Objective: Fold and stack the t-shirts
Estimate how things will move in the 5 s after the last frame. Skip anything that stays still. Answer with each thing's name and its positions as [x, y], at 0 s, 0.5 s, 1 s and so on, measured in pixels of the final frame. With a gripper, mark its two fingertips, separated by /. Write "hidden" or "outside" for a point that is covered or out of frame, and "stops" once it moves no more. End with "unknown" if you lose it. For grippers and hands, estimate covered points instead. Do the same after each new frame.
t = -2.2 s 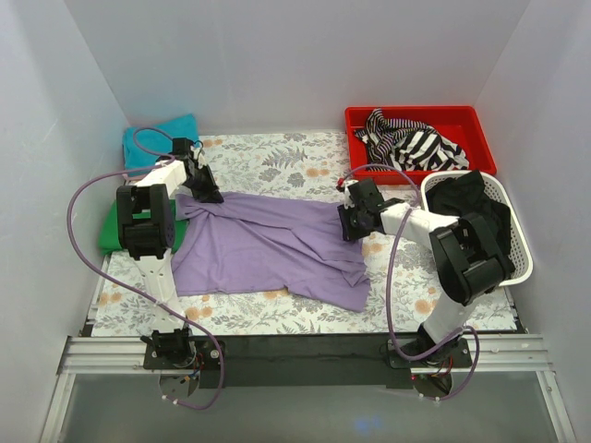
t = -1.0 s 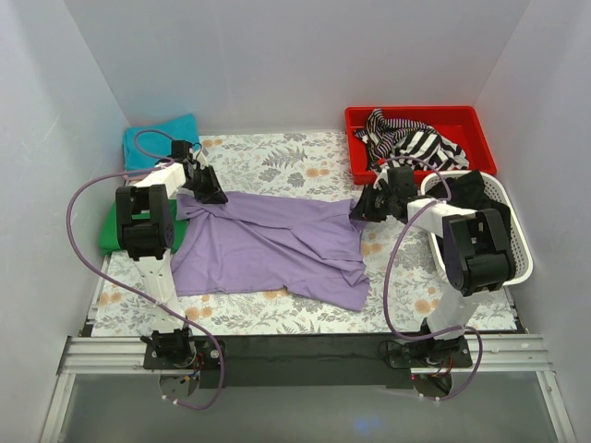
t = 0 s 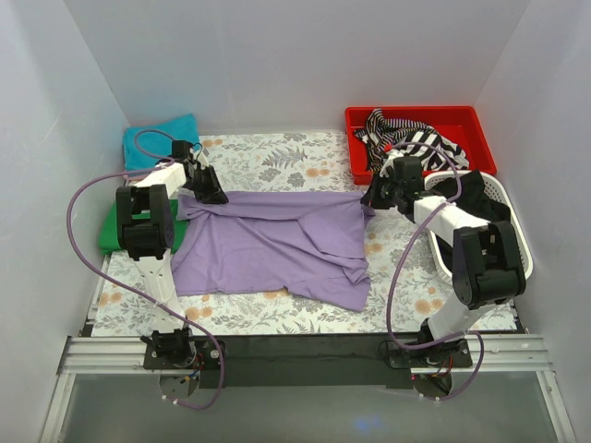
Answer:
purple t-shirt: [273, 246] [273, 246] [275, 244] [277, 240] [279, 237] [279, 234] [277, 230] [276, 229] [276, 229] [277, 231] [288, 249]
robot's left gripper: [225, 202]/[228, 201] [226, 203]/[229, 202] [227, 203]/[231, 200] [227, 209]/[231, 206] [231, 231]/[235, 228] [227, 193]/[232, 189] [227, 192]/[236, 187] [222, 182]/[232, 177] [226, 190]/[234, 186] [231, 207]/[237, 203] [238, 233]/[245, 229]
robot's right gripper: [363, 200]/[363, 200] [376, 213]/[383, 213] [342, 207]/[348, 206] [330, 215]/[336, 214] [319, 192]/[325, 191] [320, 188]/[327, 187] [328, 191]/[334, 189] [337, 188]/[344, 186] [329, 196]/[335, 193] [336, 214]/[342, 212] [361, 245]/[369, 244]

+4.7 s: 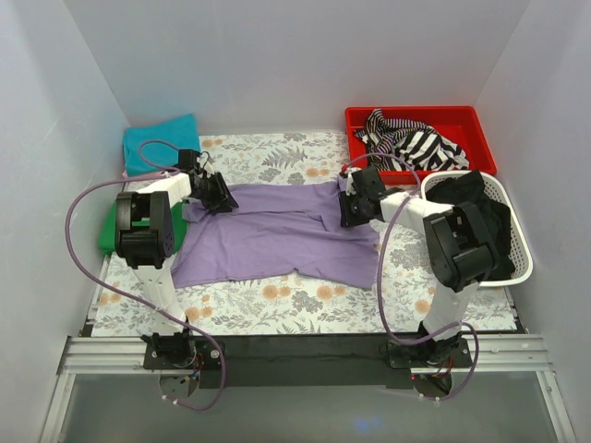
purple t-shirt: [278, 233] [290, 252] [290, 252] [292, 252] [301, 252] [304, 253] [304, 253] [303, 252] [302, 251] [300, 249] [296, 246]
robot's left gripper: [231, 210]/[237, 206] [239, 241]/[246, 238] [234, 207]/[243, 204] [236, 206]/[244, 203] [231, 208]/[240, 204] [217, 209]/[231, 204] [214, 214]/[223, 211] [224, 199]/[225, 199] [216, 181]/[217, 180] [223, 168]/[224, 167] [235, 154]/[236, 153]
robot's right gripper: [343, 224]/[350, 223] [368, 250]/[376, 249] [362, 219]/[371, 218] [354, 223]/[362, 223] [375, 225]/[383, 225] [362, 200]/[370, 199] [357, 203]/[365, 202] [354, 205]/[362, 204] [336, 225]/[343, 224] [285, 238]/[291, 234] [254, 219]/[260, 215]

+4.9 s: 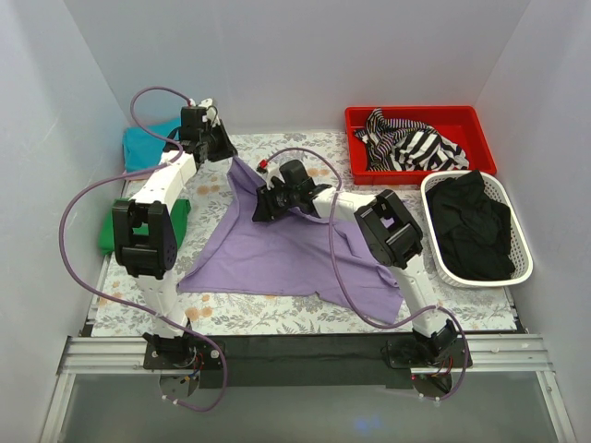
robot's left gripper: [235, 151]/[236, 151] [216, 148]/[217, 148] [229, 130]/[231, 129] [223, 168]/[224, 167] [222, 165]/[223, 165] [224, 176]/[225, 176] [223, 182]/[224, 181] [230, 203]/[231, 203] [212, 200]/[236, 193] [239, 185]/[258, 180] [240, 198]/[258, 193]
robot's right gripper: [253, 219]/[258, 215] [255, 220]/[261, 216] [255, 220]/[262, 216] [268, 226]/[275, 222] [314, 213]/[324, 210] [356, 222]/[367, 221] [366, 228]/[377, 228] [370, 228]/[380, 228] [369, 228]/[379, 227] [367, 222]/[378, 221] [366, 219]/[376, 218]

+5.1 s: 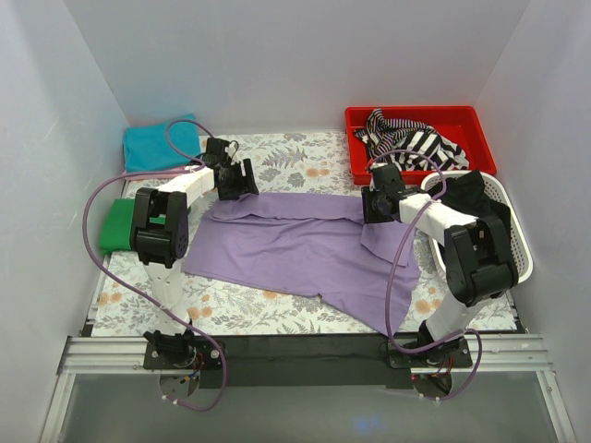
robot's left gripper: [240, 198]/[258, 193] [233, 194]/[252, 191] [219, 187]/[238, 183] [217, 175]/[238, 168] [225, 196]/[245, 189] [228, 202]/[247, 195] [228, 202]/[247, 195] [227, 203]/[247, 196] [228, 193]/[248, 187] stops
robot's right gripper: [366, 219]/[376, 218] [372, 223]/[382, 222] [371, 225]/[380, 225] [367, 220]/[377, 219] [361, 239]/[371, 237] [361, 240]/[361, 240] [358, 219]/[358, 219] [345, 233]/[362, 229] [364, 243]/[385, 238] [376, 255]/[385, 255] [373, 259]/[383, 260]

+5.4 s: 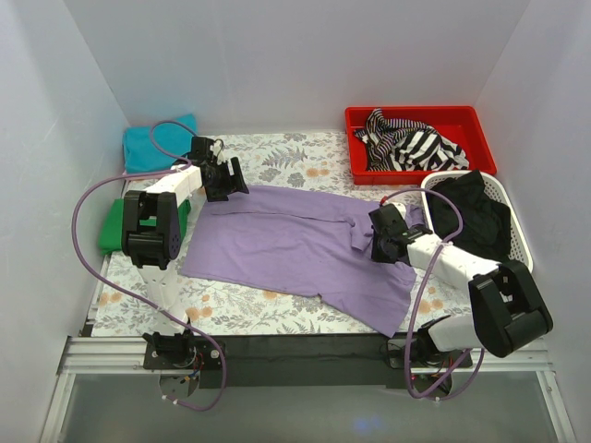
robot's left gripper: [229, 199]/[248, 192] [229, 199]/[248, 192] [230, 201]/[249, 194] [230, 202]/[250, 195] [230, 202]/[250, 195] [236, 194]/[254, 187] [232, 194]/[249, 185] [217, 199]/[233, 188] [214, 202]/[231, 190] [216, 186]/[233, 175] [216, 189]/[234, 178]
robot's right gripper: [379, 257]/[380, 257] [380, 249]/[380, 249] [383, 251]/[383, 251] [381, 252]/[381, 252] [379, 260]/[401, 263] [373, 230]/[394, 230] [364, 226]/[385, 225] [358, 206]/[379, 205] [366, 205]/[390, 204] [368, 207]/[393, 204] [369, 217]/[394, 215]

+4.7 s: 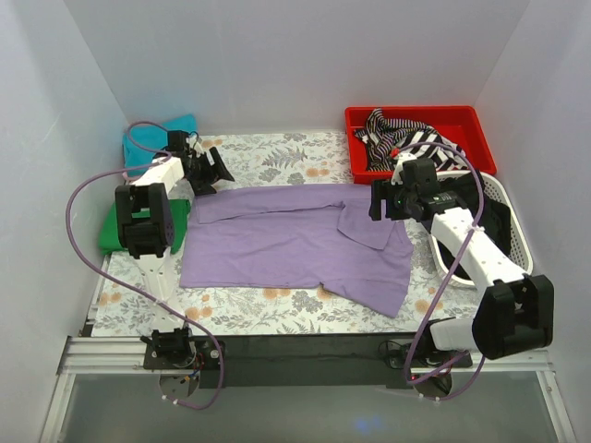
robot's left gripper: [216, 191]/[234, 180] [216, 188]/[234, 177] [219, 197]/[235, 186] [223, 192]/[240, 182] [243, 183]/[263, 176] [238, 192]/[258, 186] [233, 205]/[254, 198] [224, 222]/[246, 214] [211, 258]/[239, 245] [203, 273]/[233, 258] [206, 290]/[235, 276]
robot's right gripper: [370, 212]/[396, 210] [368, 219]/[393, 218] [366, 235]/[390, 233] [358, 277]/[378, 273] [349, 293]/[372, 281] [344, 299]/[364, 285] [352, 299]/[357, 297] [350, 288]/[350, 288] [352, 273]/[352, 273] [355, 260]/[355, 260] [348, 254]/[348, 254]

